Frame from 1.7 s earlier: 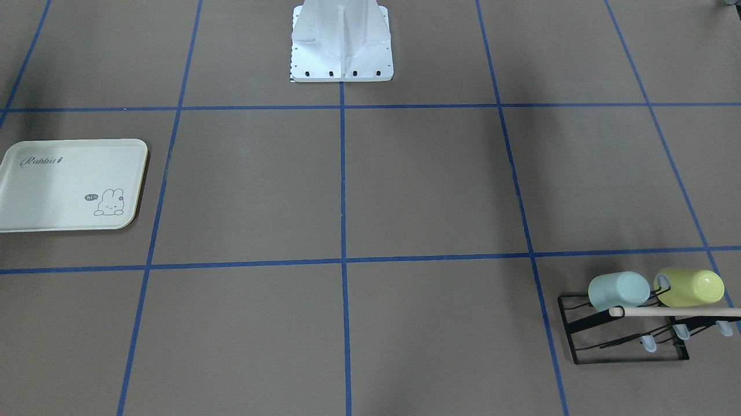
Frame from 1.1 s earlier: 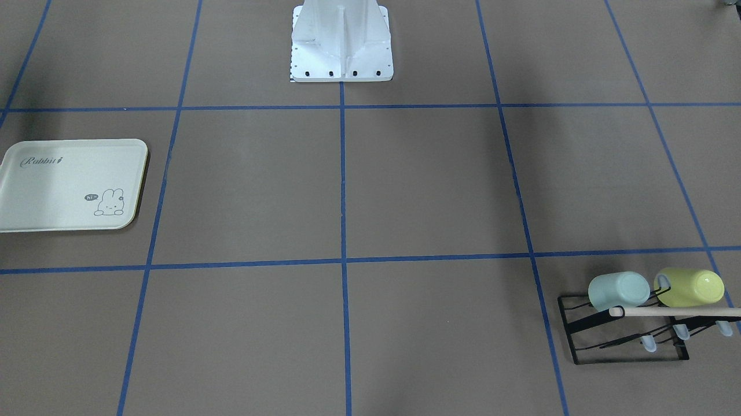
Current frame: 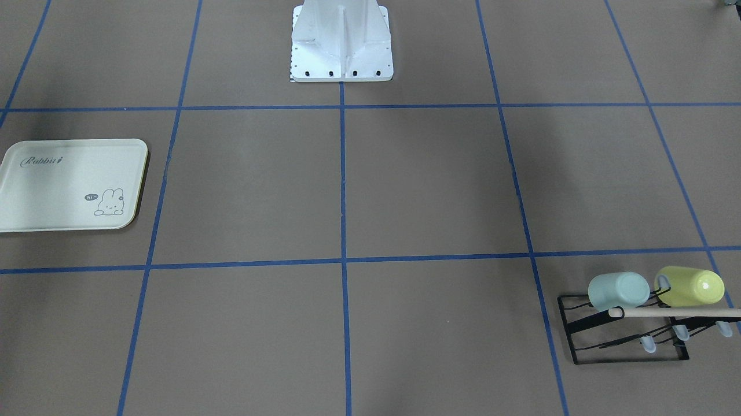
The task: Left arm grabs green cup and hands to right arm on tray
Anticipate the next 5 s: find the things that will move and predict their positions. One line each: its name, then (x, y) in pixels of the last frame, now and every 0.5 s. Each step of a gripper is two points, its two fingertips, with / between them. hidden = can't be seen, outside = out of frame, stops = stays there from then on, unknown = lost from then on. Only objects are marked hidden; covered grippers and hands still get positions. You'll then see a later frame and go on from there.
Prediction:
robot's left gripper: outside outside/(738, 232) (711, 281)/(654, 274) (651, 284)/(598, 281) (645, 285)/(593, 282) (646, 290)/(595, 286) (647, 291)/(595, 286) (648, 292)/(598, 287) (647, 294)/(610, 291) (653, 295)/(616, 292) (654, 286)/(615, 283)

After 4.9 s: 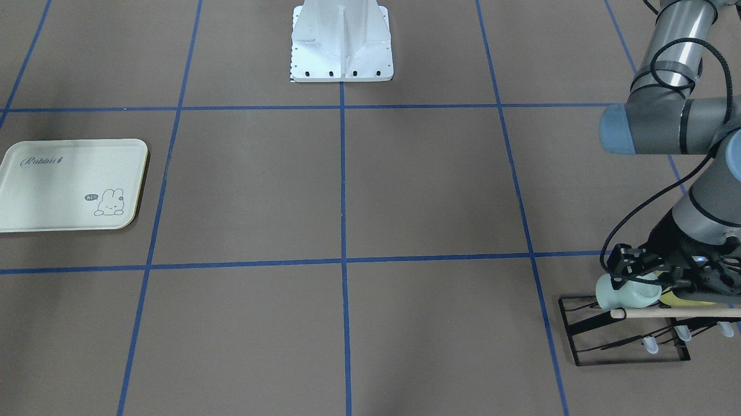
pale green cup: (628, 290) (619, 275) (610, 260) (599, 244) (505, 192) (420, 138) (387, 83) (354, 27) (339, 4) (339, 10) (338, 14)
robot's left gripper: (653, 291)/(615, 287) (663, 270)/(623, 265) (673, 259)/(630, 255) (624, 235)/(586, 234) (518, 186)/(487, 183) (435, 132)/(411, 122) (389, 73)/(364, 54) (360, 14)/outside outside (356, 9)/outside (355, 14)/outside
robot's right gripper: outside outside outside (44, 203)/outside (115, 194)/(89, 203) (159, 142)/(150, 169) (185, 65)/(188, 110) outside/(221, 52) outside/(258, 2) outside/(280, 22) outside/(293, 35)

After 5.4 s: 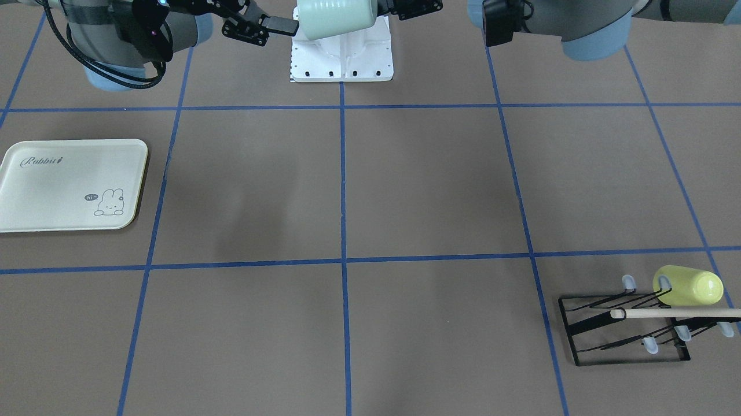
pale green cup: (337, 16) (336, 16) (333, 13) (330, 10) (329, 11) (328, 11) (312, 29) (292, 52) (265, 83) (200, 155) (134, 182)
robot's left gripper: (354, 16)/outside (353, 17)/outside (350, 14)/outside (346, 12)/outside (345, 9)/outside (344, 7)/outside (351, 9)/outside (354, 10)/outside (370, 29)/outside (412, 104)/(384, 83) (470, 158)/(436, 144)
robot's right gripper: outside/(298, 29) outside/(301, 23) outside/(305, 18) outside/(309, 16) outside/(312, 17) outside/(319, 1) outside outside/(306, 1) (263, 69)/(263, 71) (203, 154)/(202, 155) (139, 191)/(137, 191)

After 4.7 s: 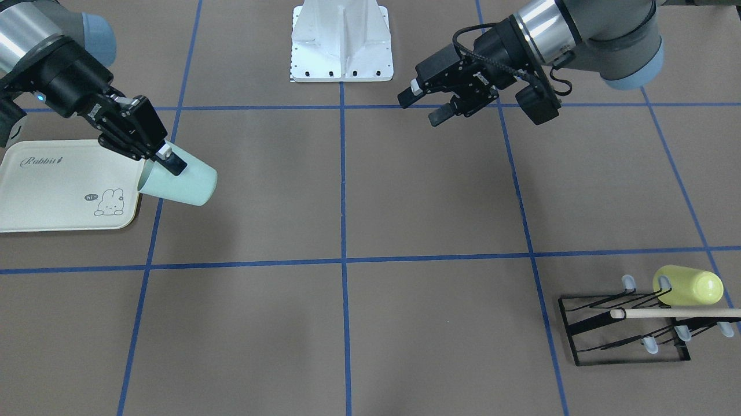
pale green cup: (178, 178) (112, 184) (46, 189) (28, 188) (26, 184) (36, 178) (58, 170) (72, 171) stops
robot's left gripper: (428, 125)/(398, 108) (495, 171)/(457, 159) (573, 196)/(525, 185) (667, 201)/(614, 189) outside/(714, 194) outside outside outside outside outside outside
robot's right gripper: (181, 172)/(180, 173) (118, 190)/(117, 190) (65, 188)/(63, 188) (26, 178)/(24, 178) (22, 180)/(20, 180) (63, 175)/(61, 175) (78, 168)/(73, 169) (92, 164)/(61, 167) (77, 157)/(30, 162) (4, 157)/outside outside

